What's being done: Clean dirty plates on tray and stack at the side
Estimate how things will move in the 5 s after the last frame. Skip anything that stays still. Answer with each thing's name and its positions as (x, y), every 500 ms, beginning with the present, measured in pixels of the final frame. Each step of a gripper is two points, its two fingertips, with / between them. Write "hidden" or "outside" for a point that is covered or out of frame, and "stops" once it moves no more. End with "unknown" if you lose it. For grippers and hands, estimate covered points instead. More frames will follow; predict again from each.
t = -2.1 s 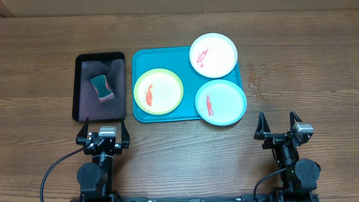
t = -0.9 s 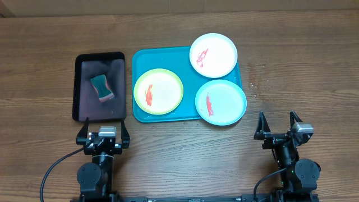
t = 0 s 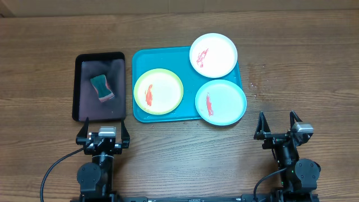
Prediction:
robot's left gripper: (89, 119)/(121, 119) (90, 117)/(122, 118) (84, 111)/(121, 116) (74, 92)/(113, 97) (97, 83)/(128, 85) (77, 95)/(108, 84) (75, 96)/(105, 84) (81, 97)/(108, 87) (84, 91)/(105, 84) (99, 88)/(108, 86) (99, 87)/(105, 85)
robot's right gripper: (261, 113)/(290, 112) (264, 110)/(294, 109) (269, 104)/(302, 100) (264, 69)/(296, 66) (237, 51)/(260, 51) (184, 78)/(200, 79) (178, 88)/(187, 88) (183, 86)/(183, 86) stops

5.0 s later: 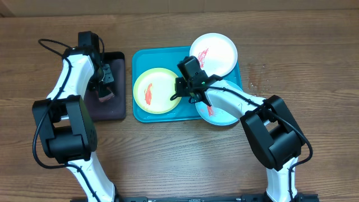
green and pink sponge: (102, 88) (102, 88) (100, 85) (95, 77) (93, 77) (91, 79) (92, 79) (97, 76) (136, 75) (145, 94) (153, 95)
robot's left gripper: (99, 87)/(105, 85) (103, 90)/(103, 90) (97, 80)/(97, 80) (93, 78)/(93, 77) (87, 77)/(87, 77) (85, 79)/(85, 79) (88, 79)/(88, 79) (95, 76)/(95, 76) (137, 67)/(138, 67) (146, 94)/(147, 94) (153, 93)/(153, 94)

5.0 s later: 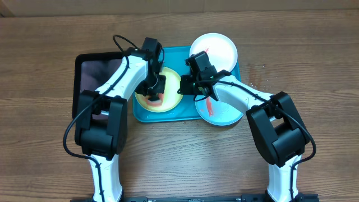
robot's left gripper: (153, 93)/(153, 94) (155, 99)/(155, 99) (146, 92)/(146, 92) (163, 90)/(163, 90) (159, 97)/(159, 97) (152, 97)/(152, 97) (160, 91)/(160, 91) (162, 93)/(162, 93) (161, 95)/(161, 95) (164, 95)/(164, 95) (160, 94)/(160, 94)

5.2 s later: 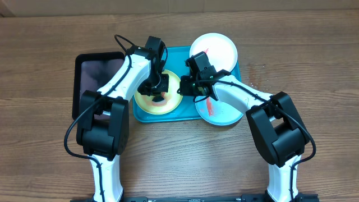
green and pink sponge: (158, 95) (154, 98) (151, 87) (157, 88) (157, 89) (157, 89) (140, 65) (116, 58) (111, 58) stops
yellow plate: (158, 92) (159, 92) (158, 92) (158, 92) (158, 92) (159, 93) (158, 91) (175, 77) (181, 59) (183, 59) (195, 56)
robot's left gripper: (159, 94)/(159, 94) (155, 96)/(156, 96) (155, 85)/(155, 85) (156, 97)/(156, 97) (150, 91)/(151, 91) (161, 90)/(161, 90) (137, 58)/(138, 58) (114, 54)/(115, 54) (109, 54)/(109, 54) stops
robot's right gripper: (184, 89)/(184, 89) (184, 89)/(184, 89) (184, 89)/(184, 89) (184, 89)/(184, 89) (184, 89)/(184, 89) (184, 92)/(184, 92) (185, 92)/(185, 92) (201, 71)/(201, 71) (201, 62)/(201, 62) (202, 64)/(202, 64) (213, 64)/(213, 64)

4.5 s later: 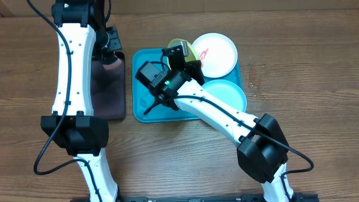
green and pink sponge: (111, 59) (112, 60) (117, 60) (121, 59) (124, 59) stops
yellow plate: (183, 59) (195, 56) (232, 49) (263, 53) (267, 61) (265, 64) stops
white plate: (213, 55) (213, 55) (213, 55) (213, 55) (213, 55) (213, 55) (213, 55) (213, 55) (212, 55) (209, 58) (187, 72)
robot's left gripper: (109, 55)/(109, 55) (109, 56)/(109, 56) (118, 56)/(118, 56) (119, 55)/(120, 55) (124, 55)/(124, 55) (126, 54)/(127, 54) stops
robot's right gripper: (202, 64)/(202, 64) (213, 64)/(213, 64) (265, 54)/(265, 54) (289, 66)/(289, 66) (284, 73)/(291, 79) (261, 50)/(272, 55) (234, 54)/(246, 57) (234, 50)/(243, 51) (232, 54)/(237, 54) (233, 59)/(233, 59) (210, 69)/(210, 69)

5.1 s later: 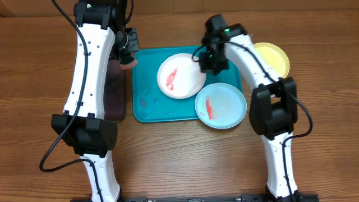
green and pink sponge: (127, 58) (132, 60) (144, 70) (150, 75) (150, 74) (151, 75) (153, 85) (154, 87) (151, 89) (162, 82) (155, 97)
white plate: (182, 76) (169, 81) (171, 82) (172, 83) (174, 81) (170, 81) (167, 83) (165, 83) (165, 85) (165, 84) (165, 89)
robot's left gripper: (127, 55)/(127, 54) (134, 57)/(134, 57) (149, 74)/(149, 74) (150, 72)/(150, 72) (150, 72)/(150, 72) (151, 70)/(151, 70) (153, 80)/(153, 80) (165, 92)/(165, 92) (151, 89)/(151, 89) (163, 80)/(163, 80) (157, 98)/(157, 98)
robot's right gripper: (204, 72)/(205, 72) (192, 76)/(192, 76) (184, 82)/(191, 83) (191, 71)/(199, 72) (194, 79)/(202, 80) (192, 81)/(192, 81) (189, 82)/(189, 82) (189, 82)/(189, 82) (189, 83)/(189, 83) stops

